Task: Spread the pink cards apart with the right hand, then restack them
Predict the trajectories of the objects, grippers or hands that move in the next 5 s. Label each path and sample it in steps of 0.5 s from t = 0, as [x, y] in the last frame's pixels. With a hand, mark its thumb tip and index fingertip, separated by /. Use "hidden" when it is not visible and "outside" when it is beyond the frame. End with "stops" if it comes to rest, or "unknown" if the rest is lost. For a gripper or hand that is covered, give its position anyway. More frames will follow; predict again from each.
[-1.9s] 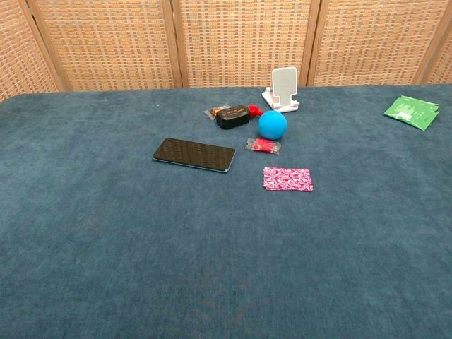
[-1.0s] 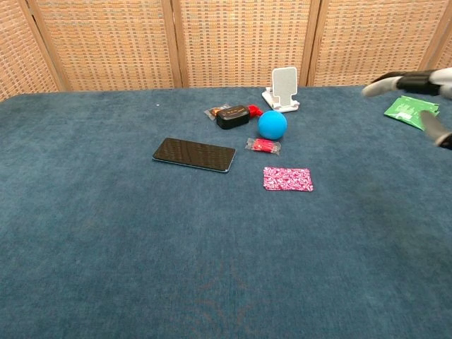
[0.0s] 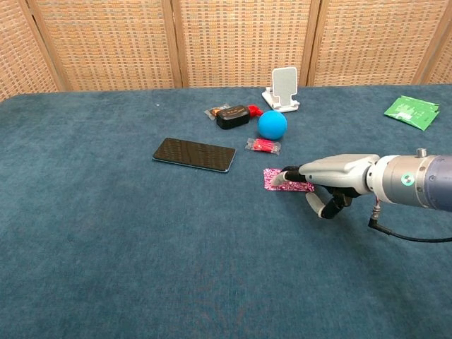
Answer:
pink patterned card: [289, 180] [322, 192] [336, 212] [336, 225] stops
pink patterned card: [288, 179] [303, 184] [309, 186] [309, 186] [309, 186] [335, 184] [368, 182] stops
five-fingered robot hand: [309, 195]/[273, 184] [346, 207]/[304, 196] [368, 226]/[320, 217] [350, 183]/[302, 173] [330, 187]/[288, 178] [358, 199]/[316, 190] [391, 191]/[350, 179] [342, 173]/[311, 128] [317, 187]/[295, 150] [300, 193]/[283, 161] [295, 195]/[281, 165]

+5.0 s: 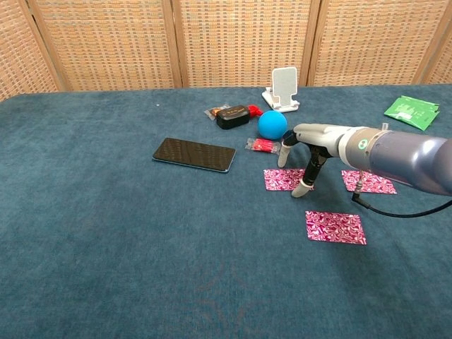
pink patterned card: [288, 179] [289, 180] [287, 178] [291, 177] [305, 194] [322, 210] [329, 220] [337, 220] [348, 232] [346, 232] [346, 237]
five-fingered robot hand: [295, 195]/[281, 165] [291, 192]/[282, 168] [290, 188]/[282, 167] [296, 187]/[286, 166] [311, 205]/[298, 181] [327, 222]/[316, 195] [332, 232]/[323, 205] [340, 231]/[331, 206] [353, 246]/[340, 215] [350, 248]/[338, 213] [346, 247]/[332, 210]

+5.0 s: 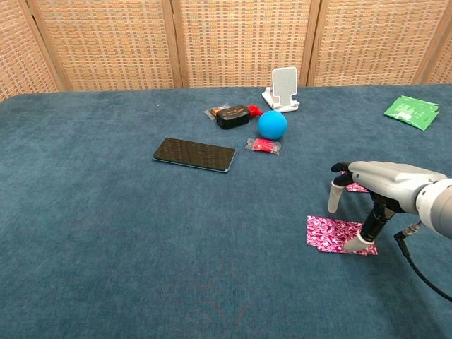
pink patterned card: [369, 182] [369, 182] [369, 182] [369, 182] [369, 184] [364, 182] [344, 201] [343, 224] [340, 230] [337, 232] [335, 232]
five-fingered robot hand: [346, 247]/[332, 210] [358, 203]/[346, 169] [371, 191]/[364, 161] [365, 197]/[359, 167] [364, 198]/[363, 172] [360, 194]/[358, 169] [340, 215]/[338, 188] [341, 241]/[335, 211] [338, 247]/[332, 216] [340, 253]/[330, 219] [338, 254]/[327, 219]

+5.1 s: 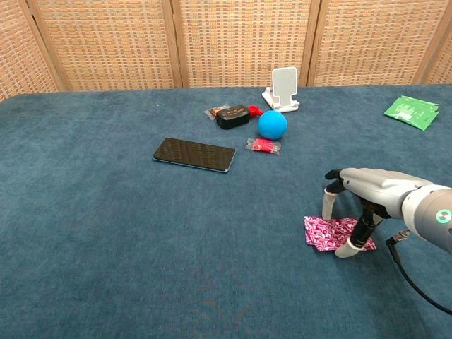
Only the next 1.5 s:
five-fingered robot hand: [338, 254]/[326, 219] [333, 244]/[316, 198] [356, 180]/[333, 131] outside

